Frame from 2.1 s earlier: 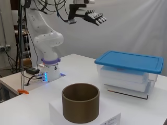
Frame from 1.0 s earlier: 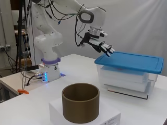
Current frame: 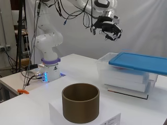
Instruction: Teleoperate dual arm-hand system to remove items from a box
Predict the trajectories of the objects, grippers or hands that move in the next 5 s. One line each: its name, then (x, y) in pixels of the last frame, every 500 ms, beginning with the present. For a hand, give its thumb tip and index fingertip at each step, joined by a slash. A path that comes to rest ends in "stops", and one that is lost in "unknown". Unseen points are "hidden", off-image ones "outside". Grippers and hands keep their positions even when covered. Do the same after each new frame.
blue plastic lid: (146, 63) (146, 63) (147, 63) (152, 64) (158, 65) hidden hidden hidden hidden hidden hidden
red and white snack bag: (122, 66) (122, 66) (122, 66) (122, 66) (122, 66) (122, 66) (111, 64) (106, 64) (107, 65) (109, 60) (109, 73)
five-fingered robot hand: (113, 40)/(115, 39) (111, 46)/(119, 46) (109, 54)/(113, 54) (115, 53)/(119, 55) (115, 59)/(118, 64) (122, 56)/(130, 64) (115, 58)/(123, 63) (115, 52)/(121, 55) (113, 54)/(115, 58) (107, 55)/(111, 58) (101, 53)/(105, 55)

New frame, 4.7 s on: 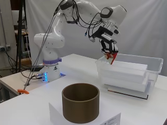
red and white snack bag: (111, 57) (108, 83) (106, 98) (106, 98) (106, 98) (106, 98) (102, 95) (99, 95) (106, 90) (117, 80) (128, 70)
five-fingered robot hand: (106, 53)/(111, 54) (97, 54)/(101, 56) (95, 59)/(98, 64) (98, 69)/(104, 79) (96, 77)/(104, 90) (97, 82)/(108, 95) (99, 87)/(106, 94) (98, 89)/(102, 97) (95, 82)/(99, 93) (90, 71)/(94, 81) (85, 60)/(89, 69)

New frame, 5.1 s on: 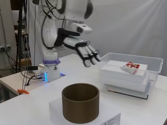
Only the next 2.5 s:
red and white snack bag: (130, 68) (130, 68) (130, 68) (130, 68) (126, 58) (106, 61)
five-fingered robot hand: (84, 58)/(88, 66) (99, 56)/(109, 64) (114, 55)/(130, 61) (121, 59)/(140, 65) (122, 56)/(130, 59) (102, 56)/(105, 55)

